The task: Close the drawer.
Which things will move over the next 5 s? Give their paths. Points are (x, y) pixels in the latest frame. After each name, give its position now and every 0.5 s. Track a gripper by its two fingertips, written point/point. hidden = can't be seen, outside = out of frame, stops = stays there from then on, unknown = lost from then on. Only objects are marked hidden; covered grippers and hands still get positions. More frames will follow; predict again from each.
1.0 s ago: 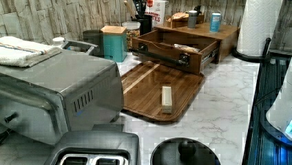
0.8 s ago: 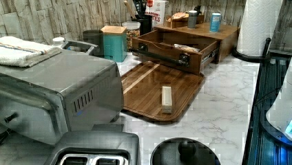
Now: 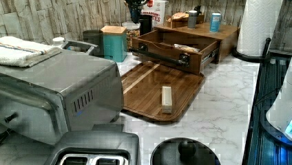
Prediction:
wooden drawer with black handle: (175, 50) (175, 50) (175, 50) (175, 50) (175, 50) (175, 50) (177, 49) (183, 46) (190, 41) (194, 39) (194, 39)
black robot gripper: (135, 23)/(137, 23) (139, 40)/(141, 41) (142, 57)/(144, 57) (142, 63)/(144, 64) (143, 67)/(145, 67) (144, 66)/(147, 67) (149, 62)/(151, 62) (157, 55)/(160, 56) (167, 50)/(169, 51) (172, 47)/(174, 48) (172, 47)/(174, 48)

